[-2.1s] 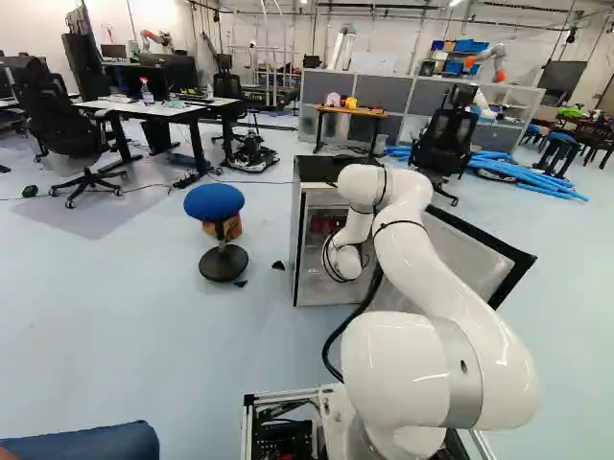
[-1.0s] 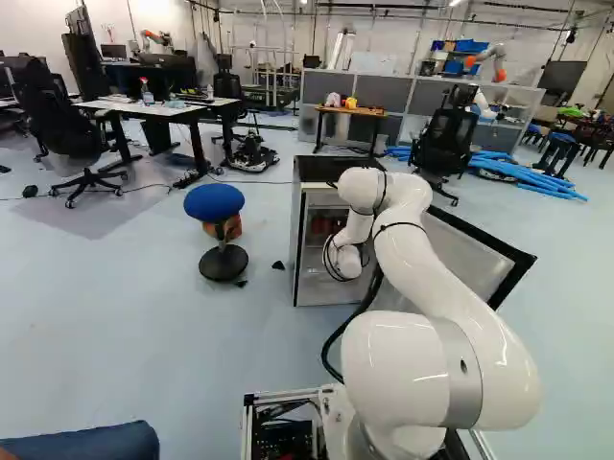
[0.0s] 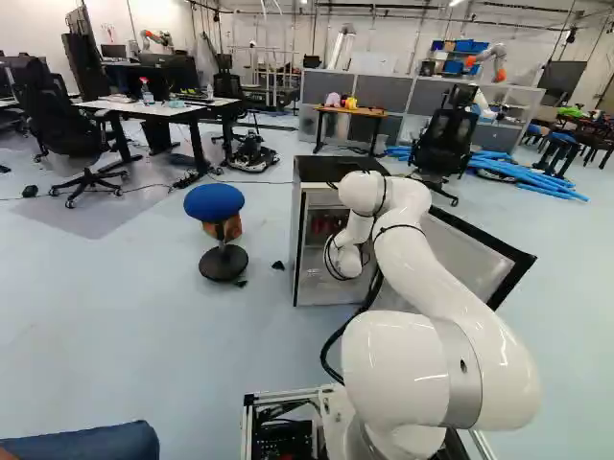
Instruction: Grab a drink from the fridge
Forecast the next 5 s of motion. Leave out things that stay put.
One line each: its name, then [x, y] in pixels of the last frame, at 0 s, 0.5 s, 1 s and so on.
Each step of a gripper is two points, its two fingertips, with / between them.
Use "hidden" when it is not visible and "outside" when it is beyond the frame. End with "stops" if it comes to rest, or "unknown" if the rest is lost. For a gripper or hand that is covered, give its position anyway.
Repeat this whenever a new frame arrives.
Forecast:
robot's right gripper: [338, 226]/[356, 229] [338, 225]/[357, 228] [339, 224]/[357, 227] [340, 223]/[357, 226] [344, 224]/[353, 225] [344, 228]/[354, 229] [345, 228]/[356, 230] [344, 228]/[355, 230] [340, 228]/[352, 229] [336, 227]/[348, 229] [330, 227]/[343, 228]

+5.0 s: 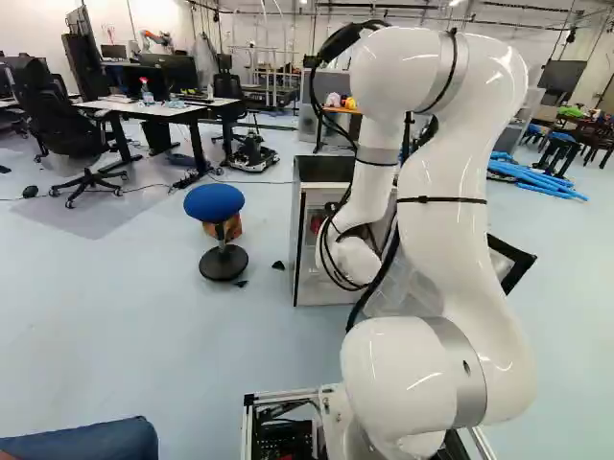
robot's right gripper: [330, 227]/[343, 228] [326, 224]/[339, 224] [326, 217]/[340, 218] [327, 211]/[341, 211] [326, 202]/[340, 203] [326, 194]/[340, 195] [327, 186]/[340, 187] [329, 179]/[342, 181] [331, 173]/[344, 175] [332, 166]/[345, 169] [330, 160]/[343, 162]

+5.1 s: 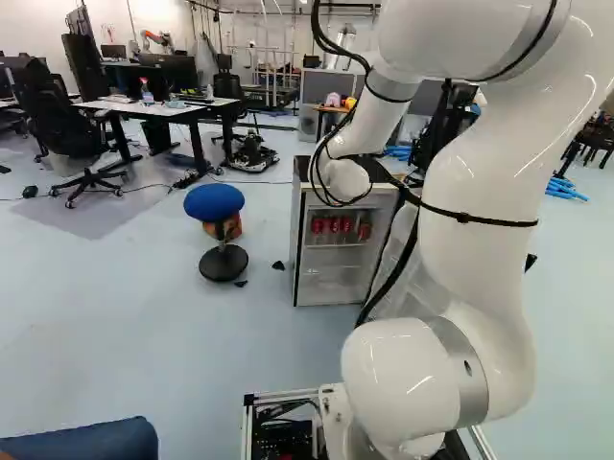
robot's right gripper: [330, 159]/[342, 162] [328, 156]/[340, 158] [327, 153]/[338, 154] [327, 150]/[339, 152] [327, 152]/[338, 154] [325, 151]/[335, 152] [323, 153]/[334, 154] [315, 153]/[342, 156] [316, 155]/[345, 158] [322, 154]/[353, 157] [331, 156]/[364, 159]

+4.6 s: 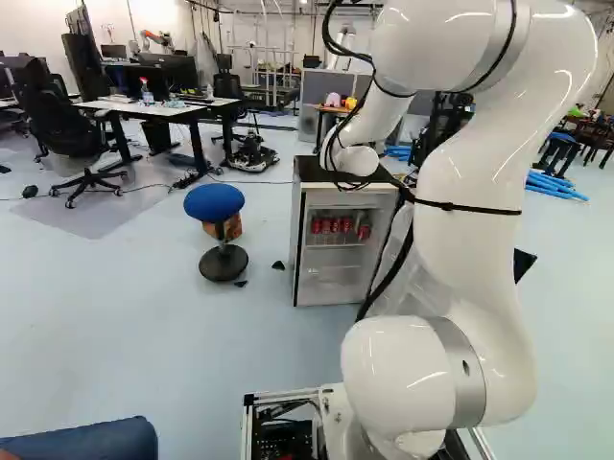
robot's right gripper: [323, 154]/[355, 157] [333, 156]/[366, 160] [345, 158]/[381, 162] [360, 158]/[397, 164] [373, 166]/[413, 174] [388, 173]/[429, 183] [403, 177]/[444, 188] [415, 180]/[457, 192] [426, 185]/[468, 198] [437, 190]/[480, 205] [448, 195]/[490, 212]

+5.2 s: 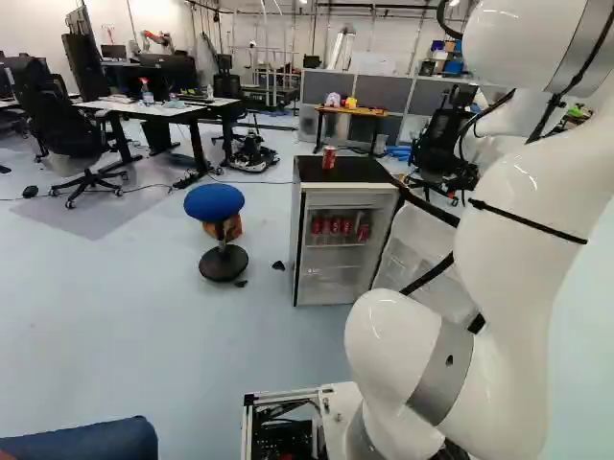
black mini fridge door with white lining: [442, 275] [442, 275] [442, 275] [442, 275] [442, 275] [442, 275] [442, 275] [442, 275] [442, 275] [437, 277] [428, 280]
robot's right gripper: [452, 196]/[493, 215] [459, 200]/[499, 221] [459, 202]/[497, 225] [456, 204]/[490, 228] [452, 206]/[484, 231] [449, 213]/[480, 238] [449, 214]/[480, 239] [448, 216]/[480, 242] [445, 219]/[478, 245] [442, 221]/[475, 248] [438, 224]/[472, 252]

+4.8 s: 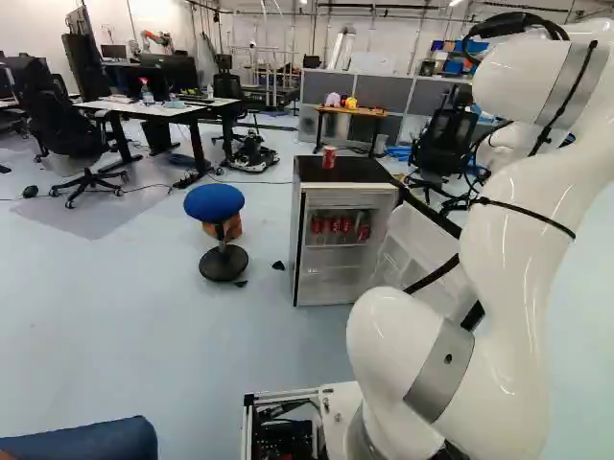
black mini fridge door with white lining: [433, 279] [421, 282] [408, 284] [393, 285] [376, 284] [362, 280] [354, 275] [350, 269] [347, 263] [346, 258] [345, 253]
robot's right gripper: [440, 223]/[473, 250] [435, 226]/[469, 254] [428, 228]/[463, 257] [418, 230]/[453, 259] [407, 231]/[442, 259] [394, 231]/[430, 258] [381, 230]/[416, 255] [365, 226]/[401, 249] [352, 221]/[386, 241] [341, 216]/[375, 233] [333, 211]/[366, 227]

